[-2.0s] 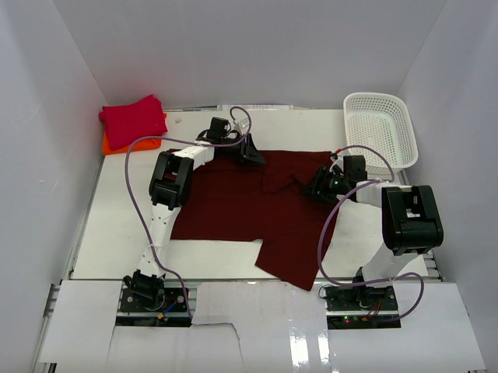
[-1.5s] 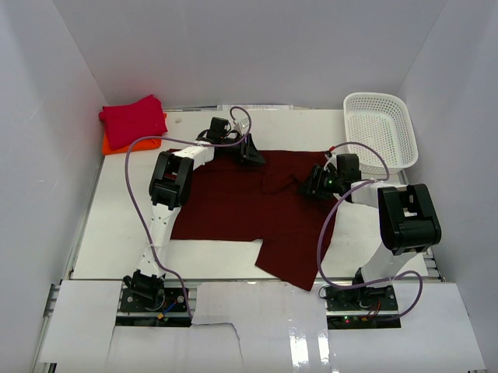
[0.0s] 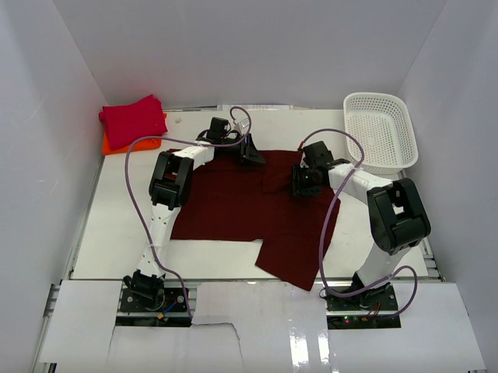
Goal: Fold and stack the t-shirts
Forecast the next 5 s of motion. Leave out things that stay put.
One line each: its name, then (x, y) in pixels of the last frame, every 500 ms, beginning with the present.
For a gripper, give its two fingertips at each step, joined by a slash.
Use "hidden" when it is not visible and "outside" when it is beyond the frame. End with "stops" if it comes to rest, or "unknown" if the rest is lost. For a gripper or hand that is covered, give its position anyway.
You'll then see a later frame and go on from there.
robot's right gripper: (292, 194)/(302, 194) (292, 189)/(302, 188) (294, 191)/(303, 190) (300, 190)/(301, 190) (306, 195)/(307, 195) (311, 200)/(312, 200) (315, 196)/(315, 196) (312, 204)/(313, 203) (311, 190)/(322, 188) (292, 190)/(302, 185) (272, 196)/(281, 191)

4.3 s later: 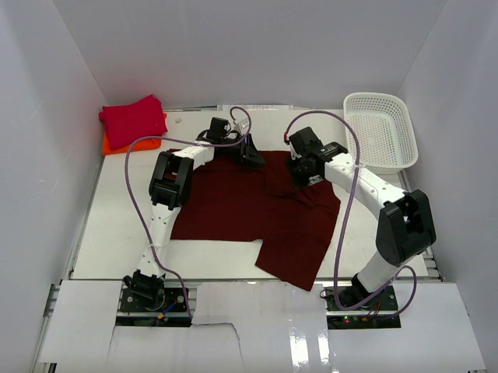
robot's right gripper: (297, 187)/(308, 182) (278, 199)/(287, 194) (266, 195)/(274, 190) (262, 188)/(265, 187) (261, 190)/(265, 187) (262, 190)/(265, 188) (261, 190)/(261, 190) (250, 203)/(262, 197) (274, 174)/(289, 171) (302, 158)/(302, 158) (315, 157)/(316, 157)

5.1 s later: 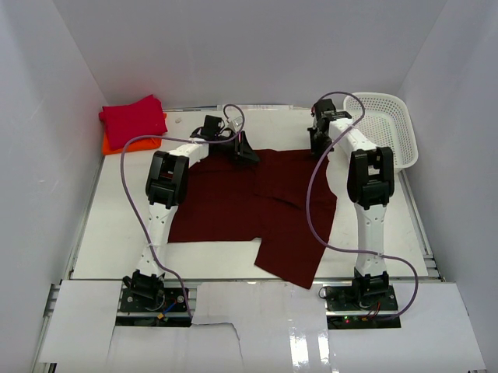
dark red t-shirt: (258, 206) (259, 203) (260, 199) (260, 197) (260, 197) (260, 197) (260, 197) (260, 197) (260, 197) (260, 195) (260, 189)
robot's left gripper: (254, 163)/(259, 159) (250, 160)/(255, 157) (247, 148)/(252, 144) (234, 134)/(239, 130) (189, 115)/(200, 112) (190, 177)/(201, 171) (180, 175)/(193, 170) (176, 176)/(191, 174) (175, 166)/(190, 164) (177, 165)/(193, 163) (180, 159)/(195, 156)
robot's right gripper: (316, 158)/(317, 158) (320, 156)/(321, 156) (322, 149)/(323, 149) (322, 138)/(329, 138) (325, 142)/(343, 142) (308, 175)/(324, 175) (300, 182)/(316, 181) (298, 181)/(313, 180) (298, 183)/(313, 181) (298, 182)/(313, 180) (298, 177)/(313, 175)

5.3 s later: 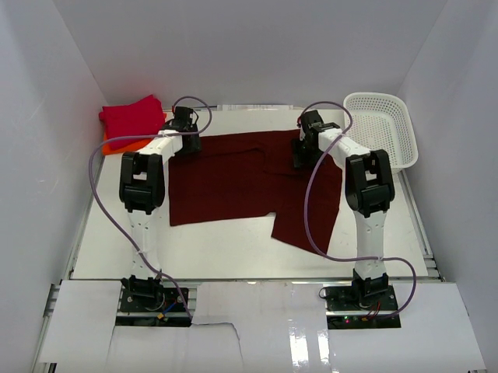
dark red t-shirt: (260, 183) (260, 176) (260, 172) stops
robot's left gripper: (181, 153)/(196, 151) (182, 142)/(197, 139) (182, 136)/(199, 131) (167, 134)/(186, 128) (165, 183)/(183, 175) (165, 201)/(183, 191) (166, 199)/(182, 188) (162, 197)/(179, 186) (161, 198)/(176, 187) (166, 209)/(179, 198) (169, 204)/(178, 196)
robot's right gripper: (298, 169)/(312, 167) (297, 163)/(312, 162) (301, 154)/(316, 153) (316, 142)/(335, 141) (322, 199)/(341, 199) (308, 238)/(324, 237) (310, 244)/(323, 246) (313, 242)/(320, 243) (315, 241)/(316, 241) stops

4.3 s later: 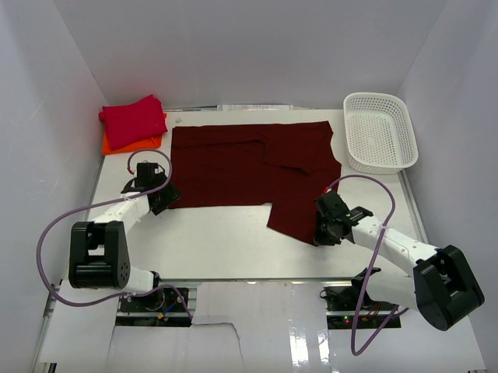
dark red t-shirt: (260, 172) (260, 172) (260, 172) (260, 172) (260, 172) (259, 171) (258, 168) (256, 163) (256, 158) (255, 154) (254, 153)
robot's left gripper: (165, 207)/(179, 197) (168, 206)/(180, 196) (172, 203)/(176, 200) (171, 210)/(177, 205) (171, 208)/(177, 203) (174, 205)/(174, 205) (172, 196)/(172, 196) (172, 186)/(172, 186) (172, 181)/(172, 181) (172, 169)/(172, 169) (174, 170)/(174, 170)
robot's right gripper: (317, 242)/(317, 242) (317, 241)/(318, 241) (318, 241)/(319, 241) (319, 241)/(319, 241) (319, 240)/(320, 240) (319, 236)/(320, 236) (312, 213)/(312, 213) (314, 191)/(315, 191) (319, 167)/(320, 167) (318, 149)/(318, 149) (319, 132)/(320, 132)

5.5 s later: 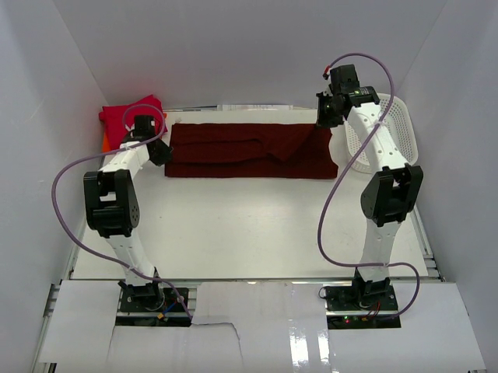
robot's left gripper: (170, 158)/(170, 158) (173, 155)/(173, 155) (169, 155)/(169, 155) (168, 153)/(168, 153) (169, 145)/(169, 145) (171, 144)/(171, 144) (172, 144)/(172, 144) (172, 142)/(172, 142) (173, 142)/(173, 142) (171, 145)/(172, 142) (156, 118)/(164, 104)
robot's right gripper: (318, 126)/(318, 126) (317, 126)/(318, 126) (319, 124)/(319, 124) (318, 124)/(319, 124) (318, 123)/(319, 123) (319, 122)/(320, 122) (318, 125)/(319, 125) (316, 122)/(317, 122) (315, 123)/(316, 123) (311, 126)/(319, 127) (310, 140)/(319, 141)

